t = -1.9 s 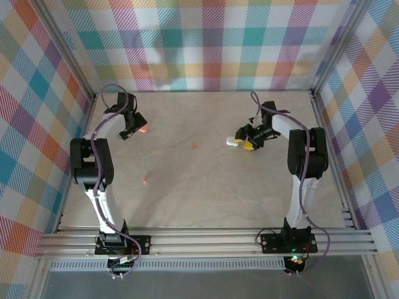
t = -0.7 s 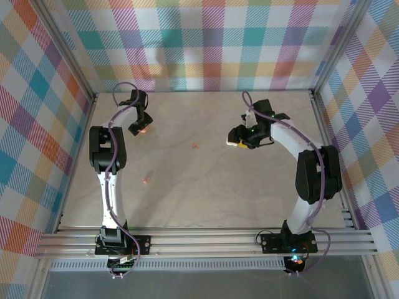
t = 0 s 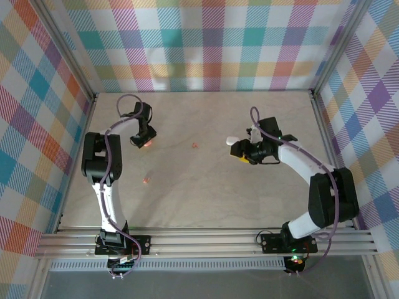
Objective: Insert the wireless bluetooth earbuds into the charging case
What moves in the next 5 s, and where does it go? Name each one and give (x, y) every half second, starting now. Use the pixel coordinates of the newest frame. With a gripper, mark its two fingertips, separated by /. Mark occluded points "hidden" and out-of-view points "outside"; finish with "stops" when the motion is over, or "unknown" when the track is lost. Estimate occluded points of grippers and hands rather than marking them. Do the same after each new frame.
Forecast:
pink charging case: (147, 142) (162, 156) (175, 167) (177, 166) (176, 166) (189, 156) (199, 151) (201, 153) (200, 152) (199, 151) (195, 154)
robot's left gripper: (142, 143)/(150, 137) (159, 158)/(166, 151) (173, 170)/(179, 163) (176, 169)/(181, 161) (175, 169)/(179, 161) (169, 157)/(181, 148) (181, 145)/(190, 153) (194, 147)/(197, 152) (196, 150)/(199, 154) (197, 154)/(198, 156) (193, 158)/(194, 159)
robot's right gripper: (230, 154)/(238, 158) (219, 174)/(227, 177) (193, 178)/(201, 179) (179, 168)/(186, 168) (175, 166)/(179, 166) (187, 159)/(188, 158) (202, 155)/(203, 153) (202, 158)/(203, 156) (202, 158)/(203, 156) (201, 157)/(201, 156) (204, 158)/(207, 154)

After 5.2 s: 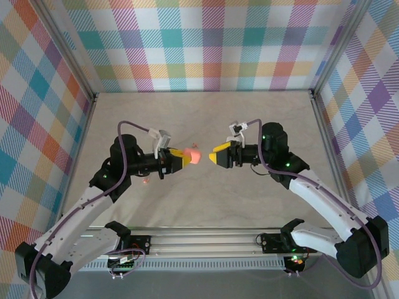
pink charging case: (192, 156) (192, 163) (192, 168) (189, 169) (185, 169) (182, 169) (180, 170) stops
first pink earbud: (195, 146) (195, 146) (195, 146) (195, 146) hidden hidden hidden hidden (214, 161) (217, 170) (216, 170)
robot's left gripper: (188, 157)/(189, 158) (187, 164)/(188, 166) (189, 166)/(189, 169) (183, 172)/(184, 174) (180, 172)/(181, 174) (177, 171)/(178, 174) stops
robot's right gripper: (210, 156)/(213, 151) (198, 166)/(203, 158) (196, 165)/(202, 158) (204, 151)/(210, 148) (199, 143)/(207, 142) (191, 145)/(199, 142) (191, 146)/(197, 143) (193, 147)/(198, 145) (208, 157)/(212, 155) (212, 168)/(220, 167) (208, 163)/(217, 161)

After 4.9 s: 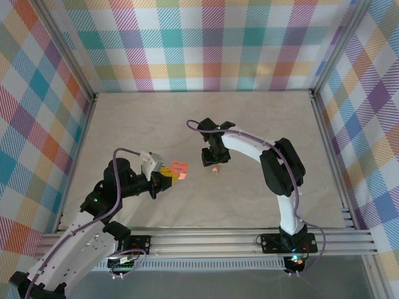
pink charging case: (179, 171) (178, 170) (178, 169) (180, 169) (181, 164) (183, 159) (183, 153) (181, 148) stops
robot's left gripper: (175, 173)/(176, 175) (174, 172)/(176, 174) (174, 172)/(176, 174) (175, 172)/(177, 174) (177, 171)/(178, 173) (179, 162)/(181, 164) (180, 157)/(182, 159) (179, 152)/(181, 154) stops
robot's right gripper: (208, 164)/(218, 163) (210, 164)/(219, 162) (211, 170)/(219, 167) (214, 169)/(218, 167) (216, 161)/(219, 160) (212, 146)/(215, 145) (201, 138)/(204, 137) (191, 136)/(193, 135) (186, 140)/(188, 139) (184, 141)/(186, 140) (183, 147)/(186, 146)

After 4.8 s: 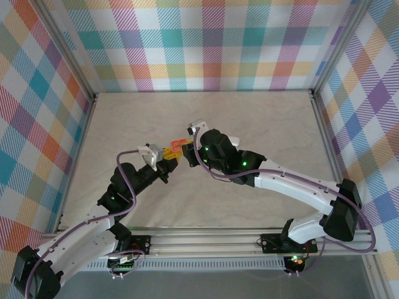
pink charging case: (180, 146) (180, 145) (178, 145) (173, 144) (165, 144) (144, 151) (136, 160) stops
first pink earbud: hidden hidden hidden hidden (170, 144) (150, 151) (142, 160) stops
robot's left gripper: (176, 151)/(178, 152) (177, 151)/(179, 153) (177, 147)/(179, 149) (175, 147)/(177, 148) (164, 149)/(166, 150) (141, 157)/(144, 158) (134, 168)/(137, 169) stops
robot's right gripper: (183, 146)/(186, 144) (181, 148)/(188, 145) (180, 150)/(190, 146) (181, 149)/(191, 146) (190, 146)/(200, 144) (180, 155)/(190, 154) (146, 172)/(152, 170) (142, 185)/(148, 181) (141, 183)/(146, 177) (145, 186)/(149, 177) (146, 187)/(149, 178)

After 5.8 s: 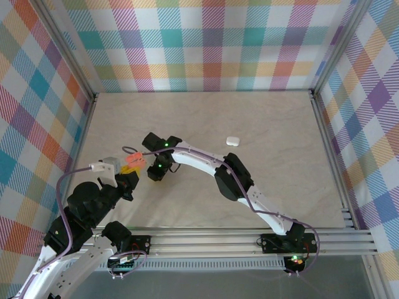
pink charging case: (136, 161) (138, 161) (145, 161) (157, 160) (168, 161) (178, 165) (181, 173) (180, 173) stops
first pink earbud: (142, 162) (143, 161) (150, 161) (162, 160) (173, 161) (183, 167) (186, 174) (184, 174) stops
robot's left gripper: (134, 167)/(137, 167) (136, 166)/(139, 167) (143, 165)/(146, 166) (164, 164)/(166, 165) (166, 163)/(168, 164) (175, 167)/(176, 169) (178, 176)/(179, 177) (177, 176)/(178, 178) stops
robot's right gripper: (153, 178)/(153, 177) (163, 180)/(163, 180) (196, 174)/(197, 174) (200, 176)/(206, 177) (202, 168)/(212, 170) (203, 171)/(213, 172) (202, 173)/(212, 173) (200, 174)/(209, 174) stops

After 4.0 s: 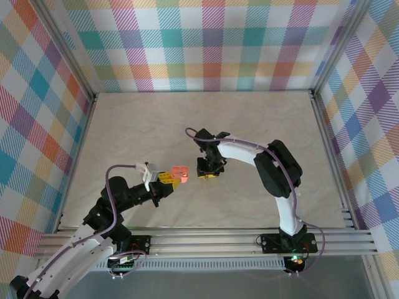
pink charging case: (180, 174) (179, 175) (180, 176) (176, 171) (181, 165) (190, 160) (190, 154) (188, 151) (186, 151) (183, 151) (182, 152)
first pink earbud: (184, 176) (184, 176) (184, 177) (181, 172) (186, 166) (195, 161) hidden hidden hidden hidden hidden
second pink earbud: (204, 177) (204, 177) (203, 176) (206, 168) hidden hidden hidden hidden hidden hidden hidden
robot's left gripper: (177, 177)/(178, 179) (176, 179)/(177, 181) (176, 179)/(178, 181) (173, 174)/(175, 176) (178, 169)/(180, 171) (187, 163)/(189, 165) (188, 157)/(189, 159) (184, 155)/(186, 157) (182, 155)/(184, 156) (179, 155)/(181, 157) (178, 156)/(180, 157)
robot's right gripper: (201, 176)/(208, 176) (201, 175)/(208, 175) (202, 174)/(206, 174) (205, 163)/(208, 163) (207, 153)/(210, 153) (205, 149)/(207, 148) (196, 147)/(198, 147) (186, 149)/(188, 149) (183, 148)/(185, 148) (179, 151)/(181, 150) (176, 152)/(179, 151)

